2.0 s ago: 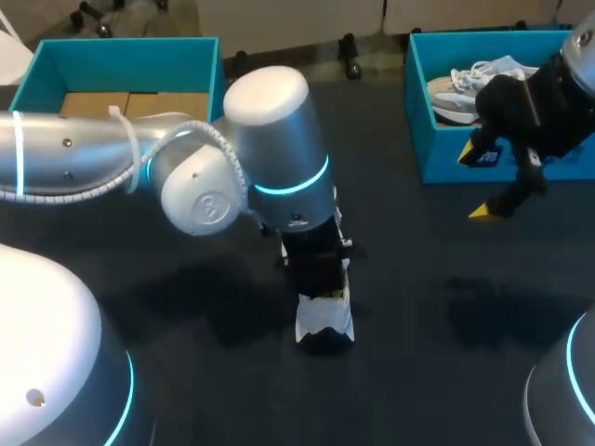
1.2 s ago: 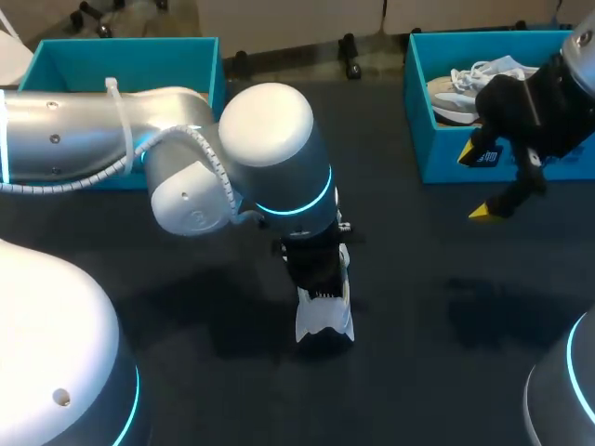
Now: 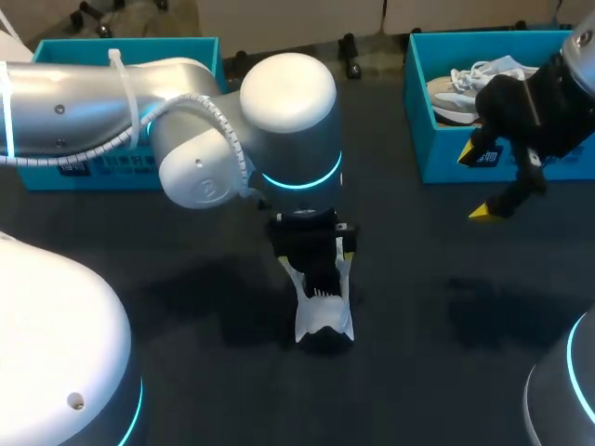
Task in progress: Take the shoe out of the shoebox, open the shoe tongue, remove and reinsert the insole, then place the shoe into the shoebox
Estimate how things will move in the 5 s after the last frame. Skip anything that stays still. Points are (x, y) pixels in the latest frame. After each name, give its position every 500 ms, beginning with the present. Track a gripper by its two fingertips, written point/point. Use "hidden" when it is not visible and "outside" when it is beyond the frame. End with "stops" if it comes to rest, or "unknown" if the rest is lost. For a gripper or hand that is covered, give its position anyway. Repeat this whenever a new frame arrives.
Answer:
robot's left gripper: (342, 254)/(292, 258) (348, 235)/(298, 239) (338, 214)/(288, 215) (333, 211)/(309, 212) (320, 231)/(304, 231) (323, 238)/(305, 238) (317, 245)/(315, 245) (314, 256)/(313, 256) (309, 267)/(308, 267) (307, 248)/(300, 250) (321, 244)/(275, 255)

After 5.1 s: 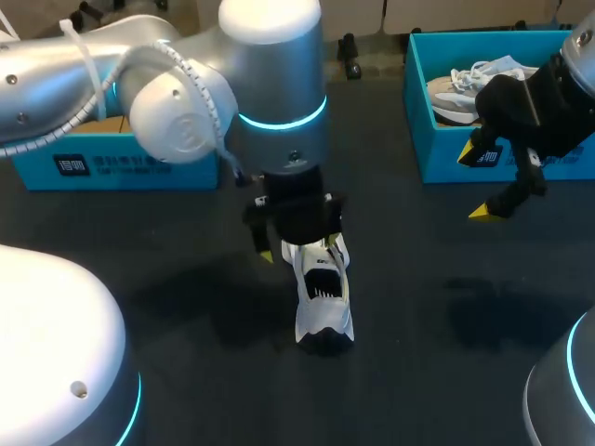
white sneaker with black logo: (318, 269) (318, 269) (318, 269) (318, 269) (318, 269) (318, 269) (318, 269) (318, 269) (311, 261) (311, 241) (310, 214)
robot's left gripper: (324, 243)/(273, 257) (325, 237)/(286, 269) (308, 243)/(291, 289) (303, 261)/(303, 314) (312, 280)/(312, 334) (325, 290)/(325, 340) (329, 298)/(331, 346) (321, 305)/(322, 344) (319, 324)/(319, 334) (316, 310)/(315, 320) (317, 267)/(316, 277)

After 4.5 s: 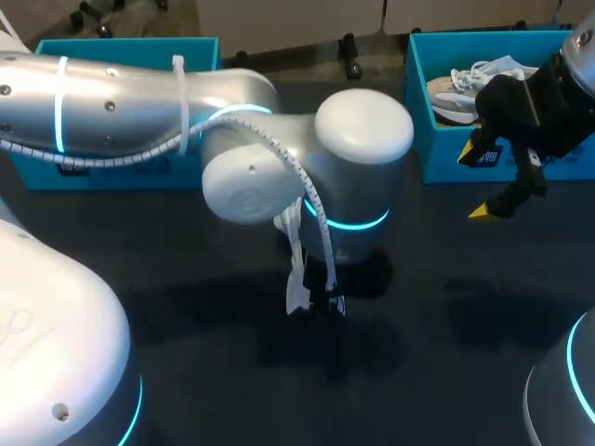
white sneaker with black logo: (311, 241) (310, 214) (309, 188) (302, 163) (276, 140) (250, 117) (220, 94) (175, 72) (134, 54) (98, 45) (79, 43)
robot's left gripper: (316, 310)/(315, 320) (317, 267)/(316, 277) (319, 244)/(319, 253) (321, 247)/(321, 256) (305, 228)/(304, 238) (261, 186)/(260, 195) (208, 143)/(206, 150) (161, 117)/(157, 123) (115, 98)/(111, 104) (84, 85)/(80, 91) (50, 84)/(45, 89)

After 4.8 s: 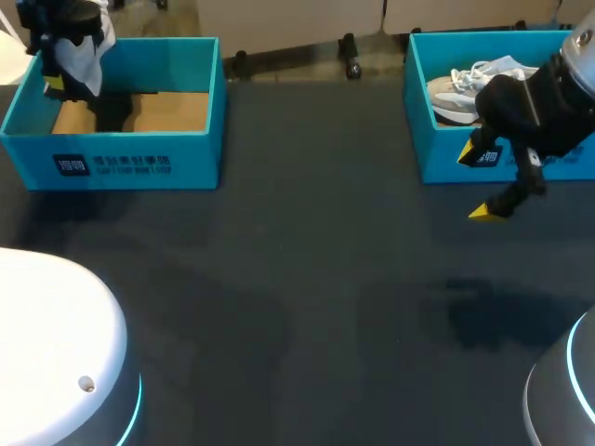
white sneaker with black logo: (78, 42) (80, 44) (82, 46) (84, 50) (87, 58) (90, 65) (94, 70) (97, 73) (104, 86) (110, 103) (116, 119)
robot's left gripper: (62, 82)/(59, 87) (42, 91)/(37, 96) (42, 92)/(37, 97) (31, 77)/(23, 80) (14, 66)/(3, 66) (8, 65)/outside (13, 71)/(3, 69) (19, 72)/(9, 70) (32, 84)/(23, 82) (37, 101)/(29, 99) (47, 118)/(39, 116)

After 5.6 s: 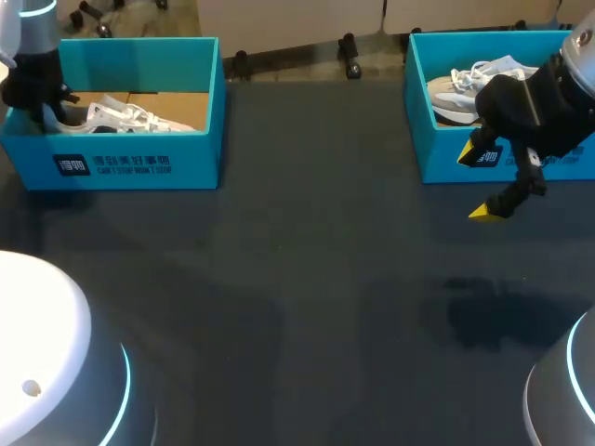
robot's left gripper: (55, 133)/(47, 130) (57, 137)/(46, 134) (66, 125)/(45, 120) (69, 98)/(41, 95) (56, 68)/(21, 71) (71, 64)/(21, 73) (93, 77)/(41, 91) stops
robot's right gripper: (476, 218)/(465, 168) (476, 218)/(465, 168) (476, 218)/(465, 168) (476, 218)/(465, 168) (476, 218)/(465, 168) (476, 217)/(466, 168) (535, 210)/(526, 165) (579, 184)/(572, 143) (569, 160)/(569, 119) (574, 143)/(586, 108) (582, 88)/outside

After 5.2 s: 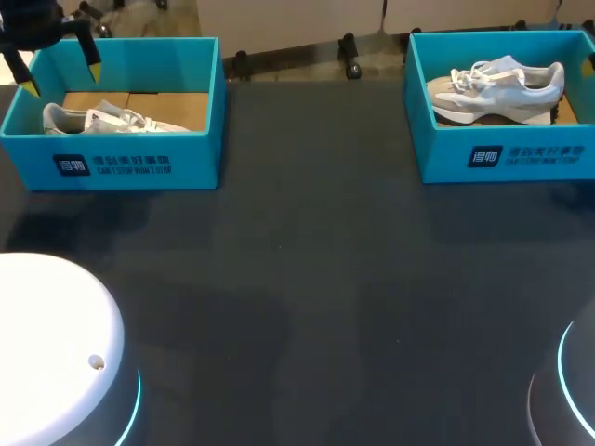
robot's right gripper: (584, 71)/outside (579, 54)/outside (575, 54)/outside (569, 58)/outside (561, 55)/outside (557, 54)/outside (542, 66)/(585, 70) (546, 75)/(577, 76) (541, 85)/(570, 85) (536, 97)/(566, 96) (549, 102)/(557, 102)

